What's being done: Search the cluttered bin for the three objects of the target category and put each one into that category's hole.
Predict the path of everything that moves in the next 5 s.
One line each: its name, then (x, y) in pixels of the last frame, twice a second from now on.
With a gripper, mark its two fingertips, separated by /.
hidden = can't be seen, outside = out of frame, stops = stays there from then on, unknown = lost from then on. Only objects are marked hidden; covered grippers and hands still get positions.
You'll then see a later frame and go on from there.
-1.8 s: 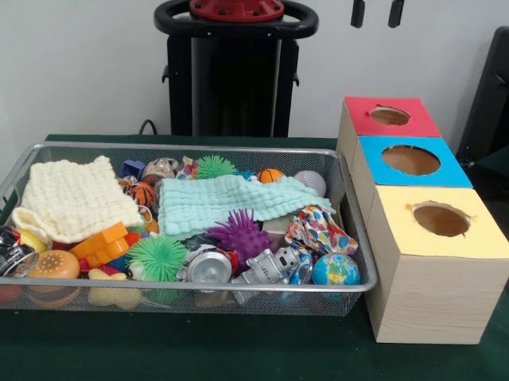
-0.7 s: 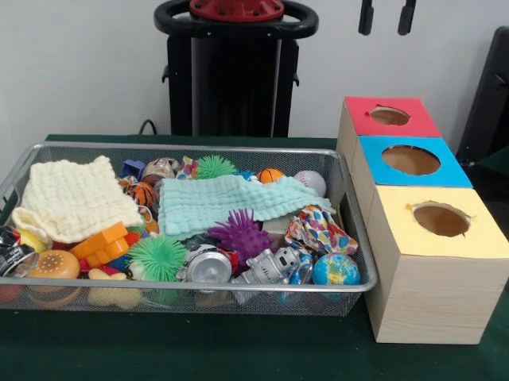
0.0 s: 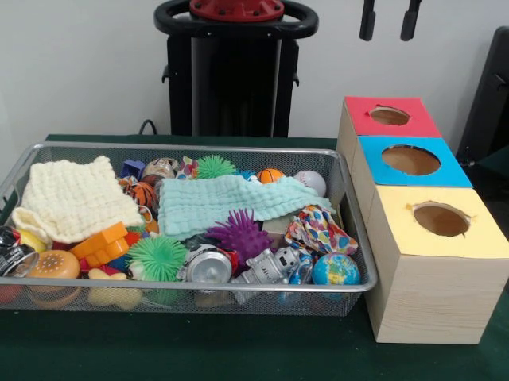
gripper: (395, 38)/(367, 38) (401, 38)/(371, 38) (406, 39)/(375, 39) (393, 38)/(360, 38) (378, 37)/(345, 35) (354, 32)/(319, 29) (315, 22)/(278, 19) (273, 23)/(236, 19) (261, 26)/(225, 22) (258, 33)/(223, 30) (256, 42)/(222, 38)

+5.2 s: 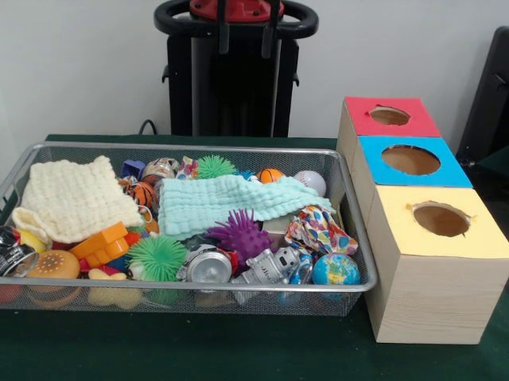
gripper: (256, 52)/(222, 49) (254, 80)/(222, 78) (250, 105)/(219, 103) (253, 129)/(223, 129) (254, 144)/(225, 145) (239, 146)/(210, 146) (226, 147)/(197, 146) (219, 146)/(189, 146) (198, 144)/(168, 143) (168, 143)/(138, 141) (157, 142)/(127, 141)

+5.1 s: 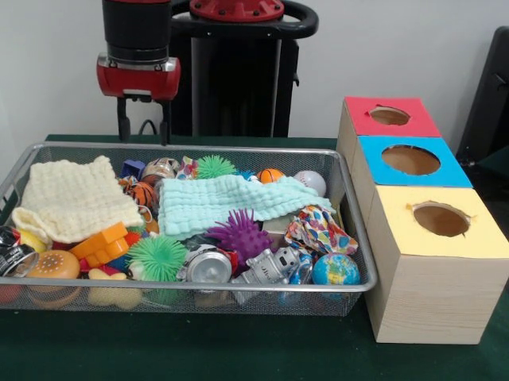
gripper: (157, 142)/(128, 141) (170, 154)/(142, 154) (184, 170)/(157, 171) (188, 178)/(162, 180) (180, 183)/(154, 184) (165, 184)/(139, 185) (160, 187)/(134, 188) (159, 190)/(132, 190) (157, 189)/(130, 190) (156, 191)/(129, 192) (152, 193)/(125, 194)

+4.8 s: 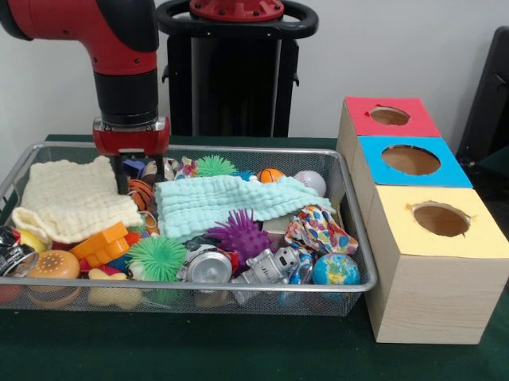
orange striped plush tiger: (138, 195) (138, 195) (136, 196) (132, 196) (132, 196) (132, 196) (131, 195) (124, 190) (116, 170) (112, 144) (112, 115)
gripper: (155, 192)/(128, 194) (151, 194)/(124, 195) (149, 199)/(122, 200) (146, 203)/(118, 205) (131, 206)/(128, 206) (131, 206)/(129, 206) (131, 206)/(129, 206) (121, 198)/(119, 198) (110, 174)/(107, 174) (104, 145)/(101, 145) (105, 119)/(103, 118)

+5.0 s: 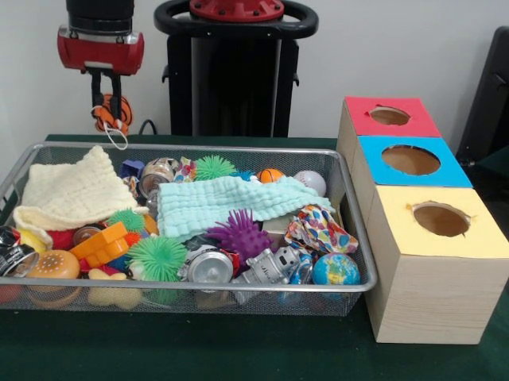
orange striped plush tiger: (112, 115) (113, 90) (112, 76) (120, 72) (132, 71) (157, 67) (178, 60) (195, 59) (209, 59) (217, 60) (234, 60)
gripper: (105, 119)/(103, 118) (105, 92)/(103, 92) (104, 78)/(101, 78) (110, 74)/(107, 74) (123, 74)/(121, 74) (149, 70)/(146, 70) (171, 62)/(168, 62) (190, 62)/(188, 62) (206, 63)/(204, 62) (215, 63)/(213, 63) (231, 63)/(229, 63)

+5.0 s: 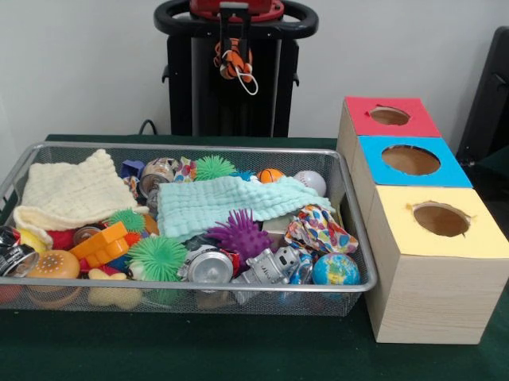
orange striped plush tiger: (234, 60) (246, 58) (257, 55) (268, 54) (281, 52) (299, 50) (312, 49) (322, 48) (337, 51) (350, 54) (357, 56)
gripper: (231, 63)/(229, 63) (243, 62)/(240, 62) (257, 58)/(255, 58) (267, 57)/(265, 57) (281, 55)/(279, 55) (300, 53)/(297, 53) (314, 53)/(312, 53) (323, 52)/(321, 53) (339, 55)/(336, 55) (351, 58)/(349, 59) (356, 60)/(354, 60)

